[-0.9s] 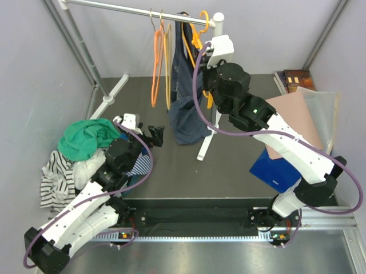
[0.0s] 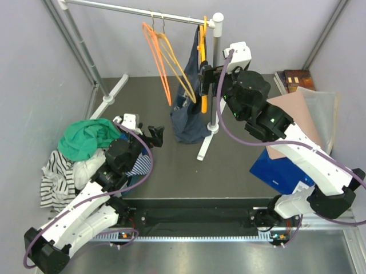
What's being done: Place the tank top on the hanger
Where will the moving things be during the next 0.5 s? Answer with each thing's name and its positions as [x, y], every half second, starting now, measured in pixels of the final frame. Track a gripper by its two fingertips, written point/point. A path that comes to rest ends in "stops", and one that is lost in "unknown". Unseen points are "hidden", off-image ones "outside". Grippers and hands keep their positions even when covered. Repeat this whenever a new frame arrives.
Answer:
robot's left gripper: [143, 124]/[163, 126] [134, 126]/[155, 125]
robot's right gripper: [200, 74]/[224, 69] [224, 81]/[249, 76]

